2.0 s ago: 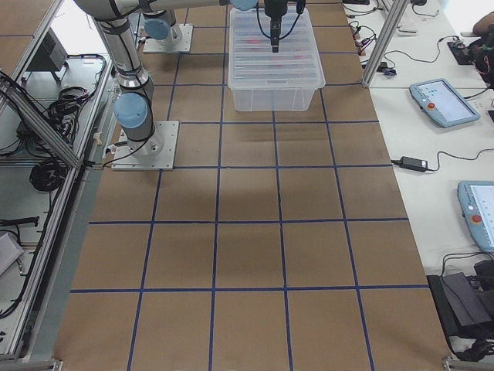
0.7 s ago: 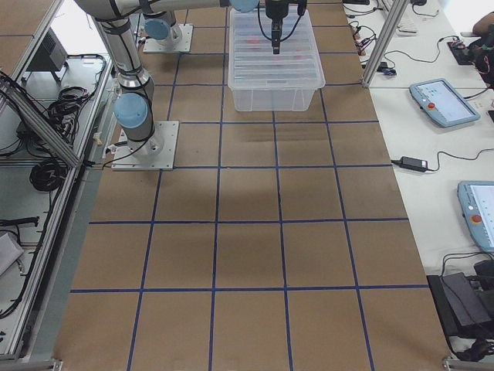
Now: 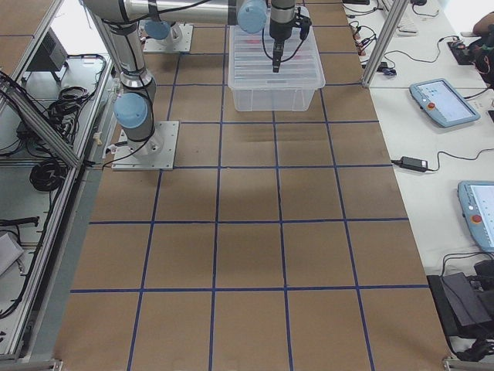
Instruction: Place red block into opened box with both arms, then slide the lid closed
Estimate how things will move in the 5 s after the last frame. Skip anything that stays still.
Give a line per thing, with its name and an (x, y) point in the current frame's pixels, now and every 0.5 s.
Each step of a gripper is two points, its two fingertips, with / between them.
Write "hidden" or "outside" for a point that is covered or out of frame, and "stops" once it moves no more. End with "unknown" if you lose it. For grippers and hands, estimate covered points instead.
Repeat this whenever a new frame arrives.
clear ribbed plastic lid: (275, 47) (275, 47) (275, 47) (275, 50) (276, 57) (276, 64) (277, 69) (277, 73) stops
robot's right gripper: (279, 57)/(276, 72) (281, 75)/(281, 89) (278, 83)/(280, 96) (280, 88)/(283, 101) (283, 95)/(286, 106) (284, 103)/(287, 115) (285, 117)/(287, 130) (285, 119)/(286, 132) (288, 95)/(290, 110) (282, 46)/(285, 61) (275, 41)/(278, 56)

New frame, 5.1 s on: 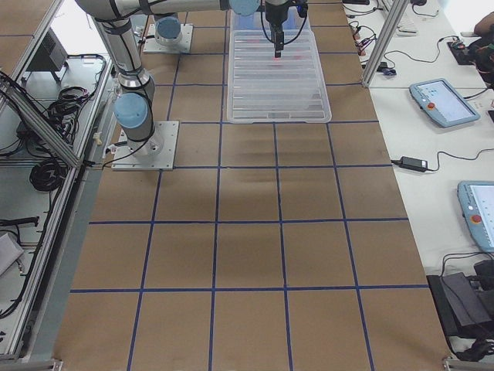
robot's left gripper: outside outside outside (264, 7)/(262, 14) (263, 15)/(262, 20) (264, 13)/(264, 16) outside outside (274, 10)/(274, 13) (270, 22)/(270, 26) (270, 29)/(270, 33)

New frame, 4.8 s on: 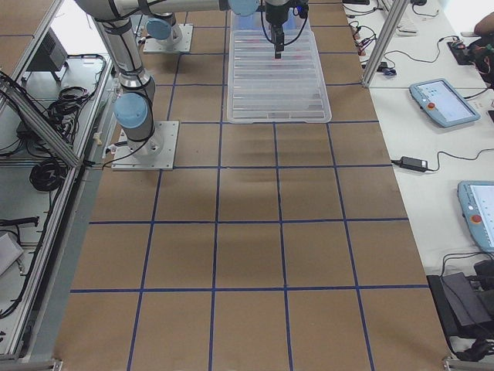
clear ribbed plastic lid: (277, 76) (277, 76) (277, 76) (277, 76) (277, 75) (277, 73) (276, 67) (275, 54) (274, 47) stops
robot's left gripper: (270, 26)/(270, 29) (269, 34)/(269, 37) (272, 24)/(273, 32) outside/(273, 4) outside outside outside stops
robot's right gripper: (275, 42)/(278, 57) (275, 51)/(277, 67) (277, 71)/(279, 88) (275, 102)/(277, 120) (273, 124)/(276, 142) (271, 127)/(274, 145) (272, 115)/(275, 132) (271, 99)/(274, 115) (269, 87)/(273, 102) (269, 59)/(274, 74) (270, 44)/(274, 60)

